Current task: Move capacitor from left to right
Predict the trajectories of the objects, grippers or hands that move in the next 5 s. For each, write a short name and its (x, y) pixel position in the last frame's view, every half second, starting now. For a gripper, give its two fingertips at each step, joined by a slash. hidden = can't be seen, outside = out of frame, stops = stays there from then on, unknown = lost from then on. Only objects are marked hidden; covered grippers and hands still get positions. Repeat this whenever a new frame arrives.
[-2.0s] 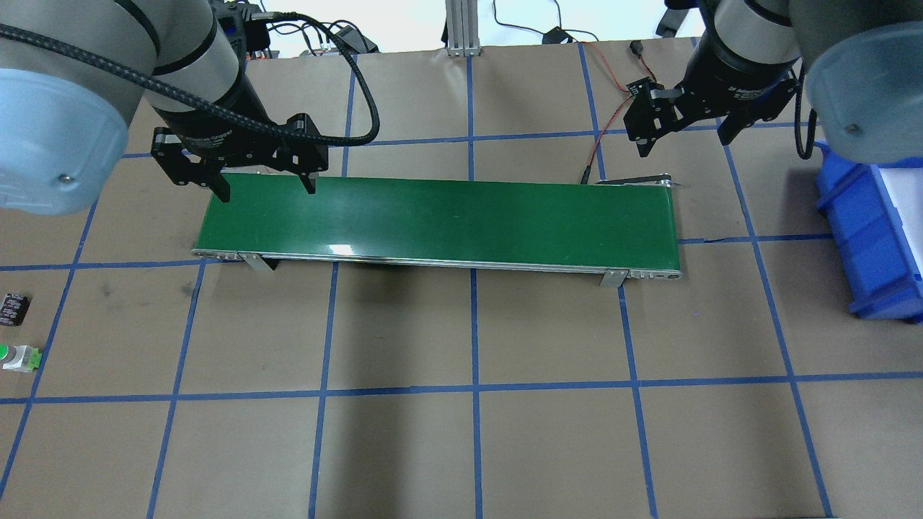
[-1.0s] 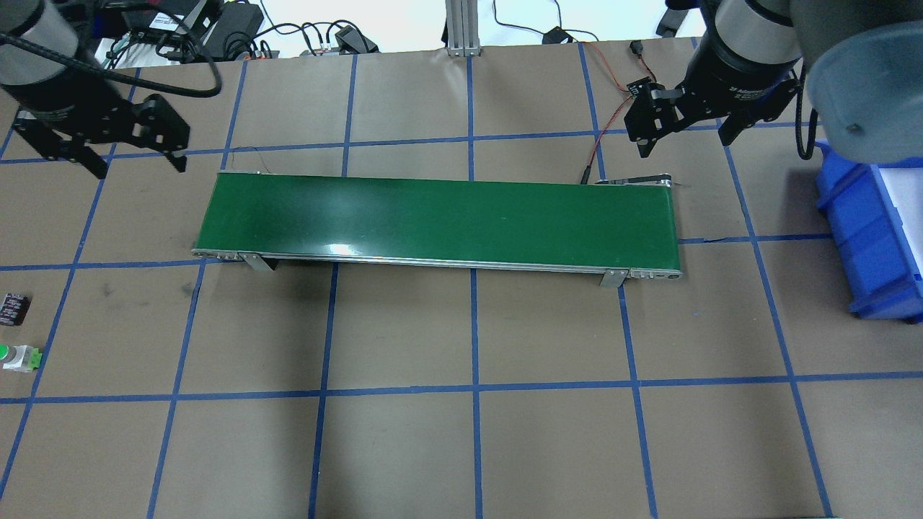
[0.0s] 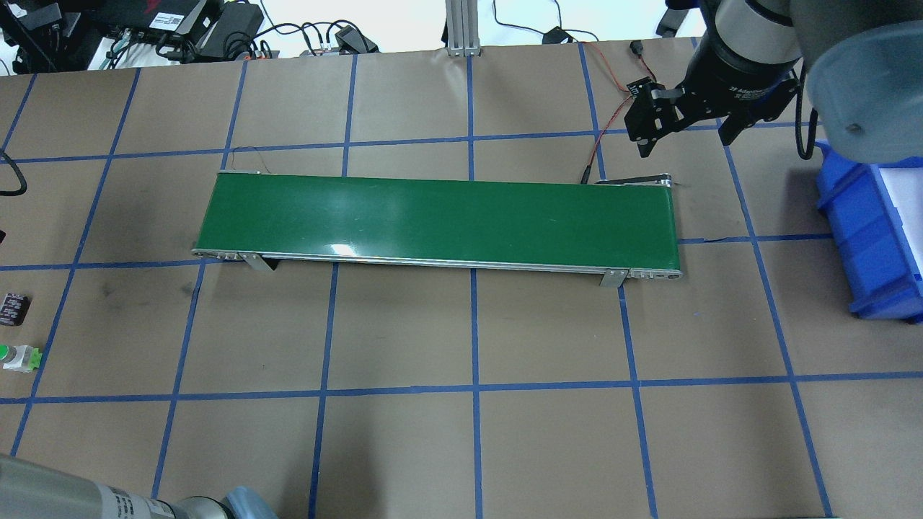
black cylindrical capacitor: (13, 308) (13, 308) (13, 308) (13, 308) (13, 308) (13, 308) (6, 308) hidden (81, 206) (185, 188) (236, 197)
robot's left gripper: outside outside outside/(18, 292) outside/(28, 300) outside/(30, 307) outside/(31, 311) (3, 312)/(19, 313) outside (76, 203)/(96, 203) (187, 189)/(207, 187) (232, 199)/(250, 196)
robot's right gripper: (644, 150)/(719, 140) (644, 150)/(719, 140) (644, 150)/(719, 140) (644, 151)/(719, 140) (644, 151)/(719, 141) (645, 152)/(719, 141) (645, 152)/(719, 141) (646, 144)/(721, 133) (637, 139)/(708, 128) (606, 152)/(668, 146) (599, 160)/(651, 162)

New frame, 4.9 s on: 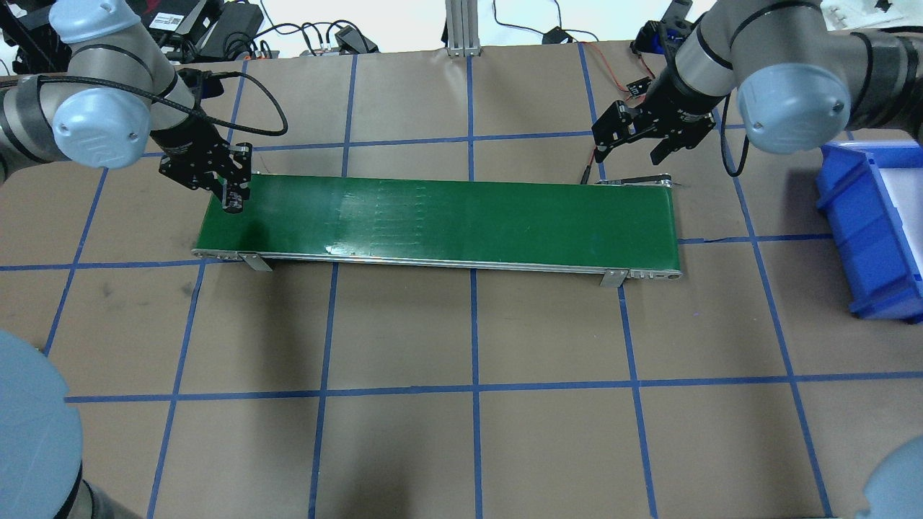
black cylindrical capacitor: (234, 198) (251, 196) (255, 192) (265, 196) (280, 200) (298, 201) (319, 200) (343, 202) (364, 202) (390, 202) (416, 203)
robot's left gripper: (228, 199)/(247, 196) (246, 196)/(264, 195) (251, 193)/(268, 194) (251, 197)/(268, 197) (241, 198)/(274, 198) (242, 198)/(294, 195) (226, 200)/(291, 195) (251, 199)/(323, 192) (226, 192)/(302, 190) (212, 188)/(289, 187) (214, 190)/(291, 188)
robot's right gripper: (600, 157)/(652, 159) (602, 178)/(649, 178) (601, 180)/(647, 180) (600, 180)/(646, 180) (598, 188)/(643, 188) (596, 194)/(641, 195) (594, 196)/(639, 200) stops

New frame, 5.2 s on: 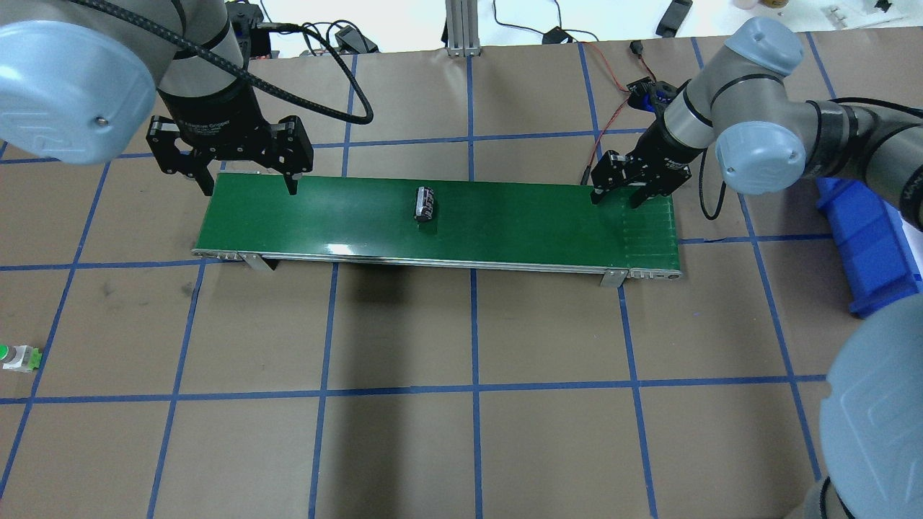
black cylindrical capacitor: (425, 203) (441, 204) (457, 204) (475, 205) (496, 206) (515, 207) (535, 208) (558, 209) (583, 210) (608, 211) (674, 195)
robot's right gripper: (596, 199)/(632, 203) (595, 198)/(635, 203) (594, 198)/(634, 203) (596, 199)/(631, 203) (599, 201)/(626, 204) (595, 199)/(633, 203) (595, 198)/(633, 203) (594, 195)/(633, 202) (586, 195)/(626, 203) (588, 200)/(627, 207) (612, 214)/(630, 215)

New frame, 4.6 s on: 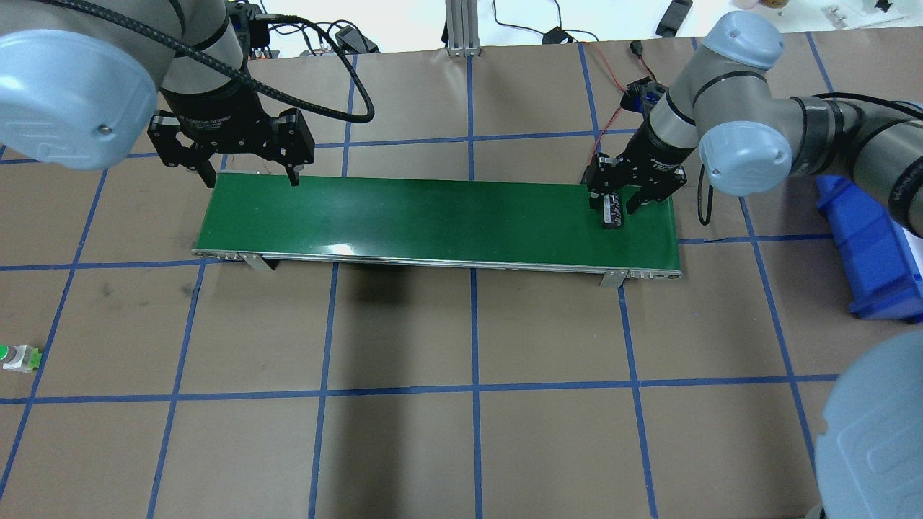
black cylindrical capacitor: (611, 211) (685, 192) (758, 174) (823, 167) (869, 186) (911, 205) stops
robot's right gripper: (592, 202)/(630, 208) (614, 214)/(633, 215) (678, 177)/(697, 174) (844, 162)/(862, 153) outside (916, 212)/outside outside (893, 169)/outside (771, 160)/(831, 130) (640, 167)/(711, 147) (596, 176)/(669, 159)

